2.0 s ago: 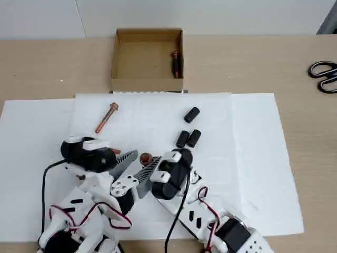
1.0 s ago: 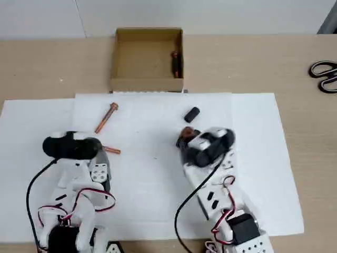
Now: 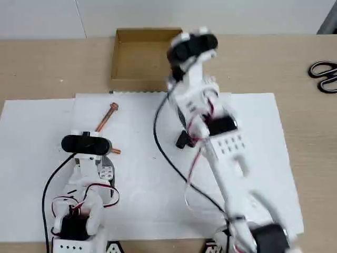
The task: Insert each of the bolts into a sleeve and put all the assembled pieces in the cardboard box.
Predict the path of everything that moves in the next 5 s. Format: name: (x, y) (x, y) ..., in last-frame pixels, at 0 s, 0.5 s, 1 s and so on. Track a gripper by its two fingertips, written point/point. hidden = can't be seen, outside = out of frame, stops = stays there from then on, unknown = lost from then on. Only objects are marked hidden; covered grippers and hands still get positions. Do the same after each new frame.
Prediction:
copper bolt: (177, 73) hidden hidden hidden hidden hidden hidden (166, 69) stops
black sleeve: (177, 74) (161, 44) (158, 53) hidden hidden hidden hidden hidden hidden hidden (166, 71)
right gripper: (172, 76)/(183, 72) (157, 46)/(168, 42) (156, 57)/(166, 53) (158, 64)/(170, 61) (159, 75)/(173, 74) (153, 84)/(170, 84) (162, 109)/(177, 109) (170, 130)/(186, 130) (171, 133)/(187, 133) (172, 135)/(189, 135) (172, 137)/(191, 138)

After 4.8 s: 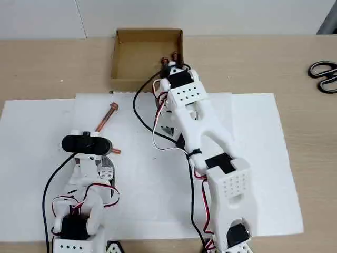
left gripper: (102, 142)/(106, 142) (102, 142)/(106, 142) (102, 142)/(106, 142) (102, 142)/(106, 142) (102, 142)/(106, 142) (102, 142)/(106, 142) (100, 134)/(105, 134) (98, 120)/(103, 120) (96, 108)/(101, 109) (89, 105)/(99, 108) (93, 110)/(107, 117)
right gripper: (172, 137)/(190, 137) (173, 137)/(192, 140) (173, 136)/(188, 140) (178, 135)/(189, 137) (187, 135)/(198, 136) (196, 134)/(206, 134) (201, 140)/(211, 139) (203, 151)/(214, 150) (206, 160)/(216, 160) (207, 163)/(218, 163) (207, 165)/(218, 165)

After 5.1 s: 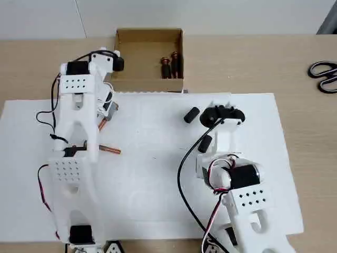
copper bolt: (107, 118) (107, 118) (107, 118) hidden hidden (113, 84) (98, 71) (86, 107) (97, 130) (108, 136) (127, 141)
black sleeve: hidden hidden hidden hidden hidden hidden (202, 164) (193, 164) (172, 167) hidden (147, 167)
left gripper: (95, 112)/(109, 119) (97, 112)/(110, 118) (99, 112)/(113, 118) (106, 111)/(115, 115) (109, 111)/(115, 114) (110, 84)/(117, 86) (95, 63)/(104, 64) (79, 96)/(93, 96) (82, 120)/(95, 116) (93, 127)/(105, 122) (113, 131)/(125, 127)
right gripper: (207, 165)/(218, 165) (207, 166)/(218, 166) (207, 166)/(217, 166) (207, 166)/(217, 166) (207, 166)/(217, 166) (208, 163)/(219, 163) (196, 164)/(210, 161) (184, 164)/(198, 159) (164, 168)/(177, 161) (150, 171)/(161, 162) (144, 171)/(154, 163)

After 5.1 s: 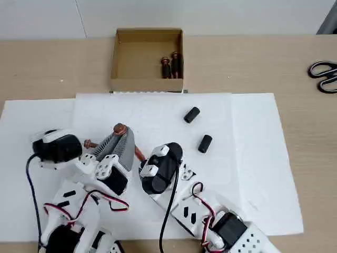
copper bolt: (131, 142) (132, 147) (138, 151) (144, 155) (148, 159) hidden (175, 148) hidden hidden (188, 64) (177, 51)
black sleeve: (147, 167) (147, 168) hidden hidden hidden hidden hidden hidden (200, 97) (187, 64) (177, 50)
left gripper: (117, 132)/(128, 128) (118, 135)/(130, 132) (123, 140)/(138, 139) (128, 144)/(146, 146) (131, 147)/(152, 151) (117, 143)/(134, 145) (100, 139)/(105, 139) stops
right gripper: (143, 171)/(152, 163) (142, 171)/(152, 163) (144, 170)/(154, 162) (145, 169)/(155, 160) (147, 167)/(156, 159) (156, 162)/(166, 154) (180, 148)/(192, 142) (197, 128)/(210, 124) (191, 97)/(205, 92) (180, 65)/(193, 61) (171, 52)/(183, 48)

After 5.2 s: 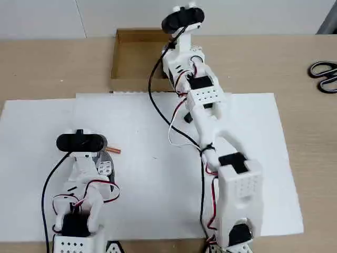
copper bolt: (173, 49) (150, 59) (154, 63) (158, 67) stops
black sleeve: (173, 47) hidden hidden (158, 66) stops
black sleeve: (192, 114) (192, 114) (192, 114) (192, 114) (192, 114) (192, 114) (192, 114) (191, 114) (188, 112) (185, 109) (203, 119)
left gripper: (98, 138)/(103, 138) (98, 138)/(103, 138) (98, 138)/(103, 138) (98, 138)/(103, 138) (98, 138)/(103, 138) (98, 138)/(102, 138) (98, 138)/(102, 138) (98, 138)/(102, 138) (98, 138)/(102, 138) (96, 137)/(100, 137) (87, 134)/(91, 133)
right gripper: (168, 50)/(179, 46) (146, 63)/(156, 58) (154, 72)/(166, 68) (162, 81)/(176, 77) (164, 88)/(179, 88) (167, 96)/(183, 99) (170, 103)/(186, 109) (179, 108)/(193, 115) (183, 108)/(193, 114) (181, 104)/(191, 110) (199, 114)/(209, 120)

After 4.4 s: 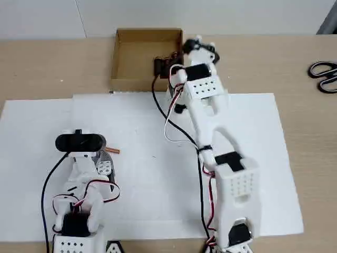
black sleeve: (182, 106) (200, 117) (217, 128) (233, 138) (235, 144) stops
copper bolt: (101, 148) (101, 148) (101, 148) (101, 148) (101, 148) (102, 146) (103, 143) stops
left gripper: (98, 138)/(102, 138) (89, 135)/(93, 134) (79, 132)/(84, 130) (73, 134)/(79, 130) (78, 148)/(88, 139) (82, 149)/(94, 138) (88, 147)/(99, 135) (91, 144)/(100, 134) (92, 143)/(100, 135) (94, 144)/(101, 136) (96, 144)/(102, 138)
right gripper: (177, 102)/(187, 108) (195, 112)/(205, 118) (213, 122)/(223, 128) (229, 132)/(239, 138) (231, 138)/(241, 144) stops

